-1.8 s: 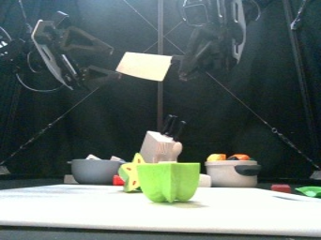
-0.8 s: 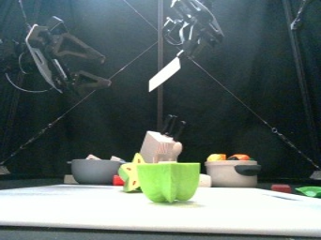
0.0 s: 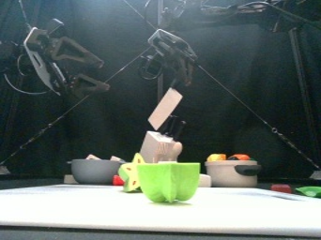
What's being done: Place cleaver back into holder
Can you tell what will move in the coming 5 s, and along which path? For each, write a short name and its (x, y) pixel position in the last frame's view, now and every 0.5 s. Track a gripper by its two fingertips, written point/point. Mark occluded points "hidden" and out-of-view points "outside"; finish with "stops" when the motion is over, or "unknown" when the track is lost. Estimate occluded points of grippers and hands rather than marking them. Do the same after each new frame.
toy cleaver with black handle: (167, 105) (169, 108) (170, 111) (171, 112) stops
right gripper: (187, 84)/(177, 80) (188, 88)/(177, 84) (189, 91)/(178, 87) (190, 92)/(179, 88) stops

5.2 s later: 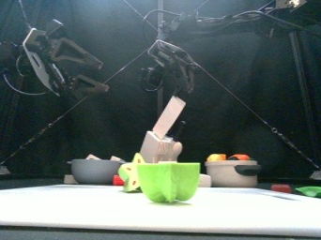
toy cleaver with black handle: (171, 114) (168, 116) (167, 117) (166, 118) (165, 118) (163, 121) (161, 125) (159, 129) (157, 134) (153, 139) (153, 139)
right gripper: (189, 93)/(178, 89) (187, 95)/(176, 91) (185, 96)/(174, 92) (182, 96)/(171, 93) (180, 97)/(169, 93) (177, 99)/(167, 96) (175, 103)/(165, 100) (172, 106)/(163, 104) (171, 108)/(161, 105) (172, 108)/(160, 106) (180, 84)/(167, 79)

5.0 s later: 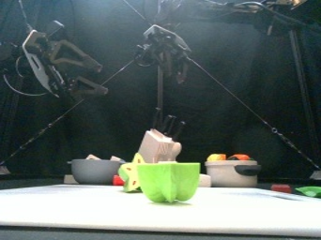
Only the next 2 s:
left gripper: (101, 69)/(107, 91) (101, 70)/(107, 92) (92, 76)/(101, 98) (83, 82)/(96, 103) (76, 87)/(92, 108)
right gripper: (181, 83)/(167, 78) (218, 63)/(202, 58) (214, 72)/(204, 74) (209, 82)/(206, 90) (206, 89)/(208, 102)

